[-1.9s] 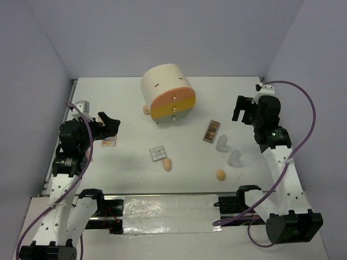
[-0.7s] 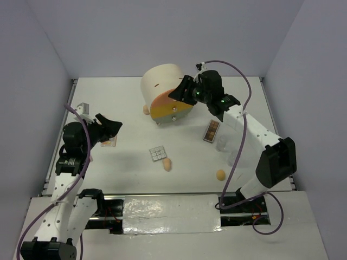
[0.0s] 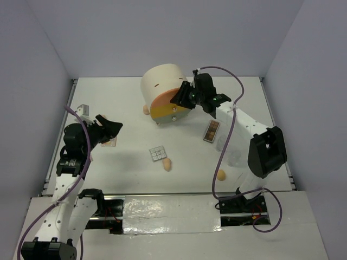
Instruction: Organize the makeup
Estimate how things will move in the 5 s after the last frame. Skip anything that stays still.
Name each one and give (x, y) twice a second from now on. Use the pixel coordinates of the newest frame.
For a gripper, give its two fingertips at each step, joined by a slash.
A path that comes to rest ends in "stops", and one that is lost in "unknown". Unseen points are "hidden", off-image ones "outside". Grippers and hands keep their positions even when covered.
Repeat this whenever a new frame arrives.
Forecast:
orange drawer: (173, 97) (173, 97) (173, 101) (176, 106) stops
beige makeup sponge: (146, 109) (146, 109) (146, 109) (146, 109) (146, 109) (146, 109) (146, 109) (140, 109) (150, 103) (168, 103) (174, 110)
robot's left gripper: (113, 127)/(121, 123) (115, 126)/(122, 123) (124, 126)/(132, 123) (129, 120)/(139, 119) (136, 111)/(145, 113) (140, 107)/(148, 108) (143, 105)/(148, 106) (143, 109)/(143, 109) (148, 96)/(149, 96) (169, 98)/(174, 101) (166, 87)/(173, 91)
robot's right gripper: (171, 101)/(177, 103) (172, 97)/(176, 98) (176, 103)/(179, 104) (181, 114)/(185, 115) (181, 113)/(192, 115) (186, 110)/(194, 110) (188, 109)/(195, 109) (190, 114)/(195, 110) (200, 135)/(202, 123) (207, 152)/(207, 137) (215, 162)/(212, 148)

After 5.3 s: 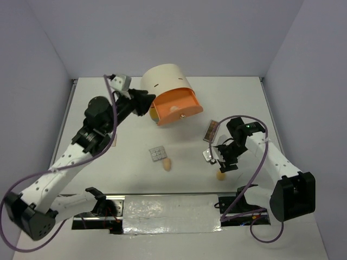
orange-tan makeup sponge: (221, 175) (221, 175) (214, 166) (200, 138) (184, 101) (186, 104) (190, 106) stops
beige makeup sponge: (167, 164) (167, 164) (167, 164) (167, 164) (167, 164) (167, 164) (167, 164) hidden (167, 164) (166, 127) (165, 99)
robot's left gripper: (148, 91)/(155, 95) (134, 128)/(144, 131) (140, 136)/(150, 139) (150, 151)/(159, 154) (155, 154)/(164, 157) (157, 158)/(167, 161) (161, 161)/(169, 165) (164, 157)/(173, 161) (168, 161)/(168, 161) (168, 127)/(168, 127) (168, 98)/(168, 98)
robot's right gripper: (221, 172)/(215, 160) (223, 177)/(217, 168) (220, 176)/(219, 174) (195, 131)/(195, 131) (185, 94)/(186, 93) (180, 100)/(189, 91) (192, 97)/(197, 91) (196, 104)/(201, 97) (199, 104)/(204, 97) (201, 113)/(211, 98) (204, 111)/(207, 106)

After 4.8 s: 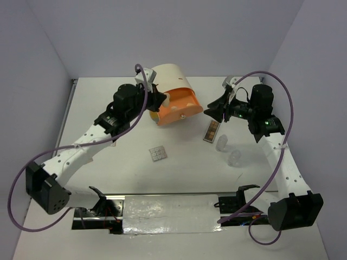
beige makeup sponge: (165, 99) hidden (175, 102) stops
beige makeup sponge: hidden (102, 120) hidden (102, 120) (102, 120) (103, 119) (115, 114) (155, 100) (174, 98) (182, 97) (188, 97)
robot's left gripper: (166, 96)/(166, 96) (164, 93)/(174, 97) (127, 88)/(130, 87) (93, 116)/(103, 111) (95, 117)/(103, 114) (100, 118)/(102, 117) (112, 107)/(113, 107) (157, 95)/(159, 96) (175, 94)/(177, 95) (174, 92)/(183, 97) (169, 83)/(175, 86)
robot's right gripper: (204, 111)/(207, 105) (204, 112)/(207, 107) (204, 113)/(208, 106) (203, 114)/(208, 107) (204, 115)/(209, 109) (204, 115)/(209, 109) (204, 116)/(209, 109) (204, 121)/(207, 115) (204, 121)/(207, 115) (204, 123)/(207, 115) (198, 134)/(196, 127)

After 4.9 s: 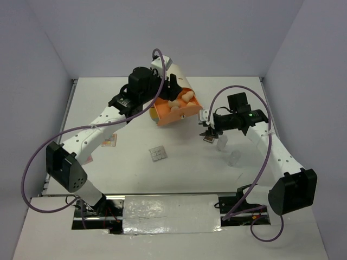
orange drawer: (176, 107) (176, 107) (176, 106) (174, 102) (173, 97) stops
yellow drawer: (173, 108) (173, 108) (173, 108) (173, 108) (173, 107) (173, 107) (173, 107) (173, 107) (172, 106) (174, 110) (177, 114)
beige makeup sponge: (175, 109) (175, 109) (175, 109) (172, 102) hidden hidden hidden hidden hidden hidden hidden
beige makeup sponge: (174, 103) (174, 103) (174, 102) (171, 97) hidden hidden hidden hidden hidden hidden hidden
robot's left gripper: (171, 83)/(182, 88) (143, 104)/(145, 104) (133, 120)/(137, 120) (133, 120)/(138, 120) (133, 123)/(140, 122) (132, 124)/(138, 123) (128, 124)/(137, 123) (126, 125)/(135, 123) (125, 125)/(134, 124) (123, 129)/(134, 126) (115, 134)/(130, 129)
robot's right gripper: (200, 134)/(199, 124) (191, 131)/(190, 130) (188, 120)/(188, 118) (185, 113)/(185, 110) (180, 108)/(181, 99) (180, 114)/(183, 108) (176, 115)/(184, 114) (173, 110)/(179, 111) (171, 106)/(175, 107) (176, 113)/(179, 114) (181, 125)/(185, 126)

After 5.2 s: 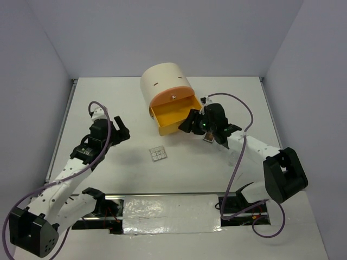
multicolor square eyeshadow palette: hidden (109, 140) (109, 140) (109, 140) (111, 138) hidden hidden (173, 116) stops
robot's left gripper: (112, 135)/(128, 130) (104, 137)/(121, 134) (101, 138)/(117, 137) (103, 137)/(117, 136) (115, 126)/(128, 125) (159, 100)/(171, 108) (170, 100)/(182, 110) (168, 100)/(182, 111) (169, 97)/(171, 98) (102, 117)/(121, 115) (86, 128)/(106, 123)
robot's right gripper: (179, 127)/(188, 128) (178, 133)/(188, 129) (189, 142)/(194, 131) (192, 146)/(195, 130) (196, 149)/(196, 128) (195, 137)/(195, 130) (196, 141)/(196, 129) (196, 145)/(196, 129) (189, 156)/(183, 141) (163, 169)/(150, 154) (157, 165)/(149, 150)

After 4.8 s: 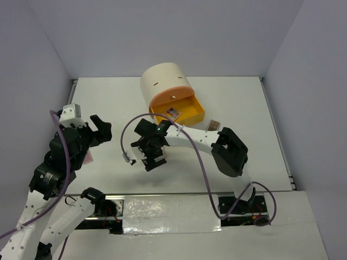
clear palette with round white pans: (158, 154) (158, 154) (158, 154) (157, 155) (157, 162) (162, 141) (171, 117) (176, 113) (177, 116) stops
robot's left gripper: (91, 127)/(110, 123) (84, 130)/(104, 125) (84, 132)/(104, 127) (85, 134)/(104, 128) (93, 139)/(107, 134) (97, 137)/(112, 131) (89, 143)/(106, 135) (86, 148)/(102, 138) (84, 153)/(99, 142) (75, 152)/(91, 143) (76, 158)/(92, 151)
robot's right gripper: (156, 166)/(146, 151) (159, 162)/(152, 147) (160, 161)/(154, 146) (158, 161)/(155, 150) (161, 172)/(156, 162) (163, 157)/(157, 143) (173, 112)/(174, 97) (175, 118)/(176, 104) (175, 116)/(178, 98) (186, 108)/(188, 93) (189, 110)/(191, 95)

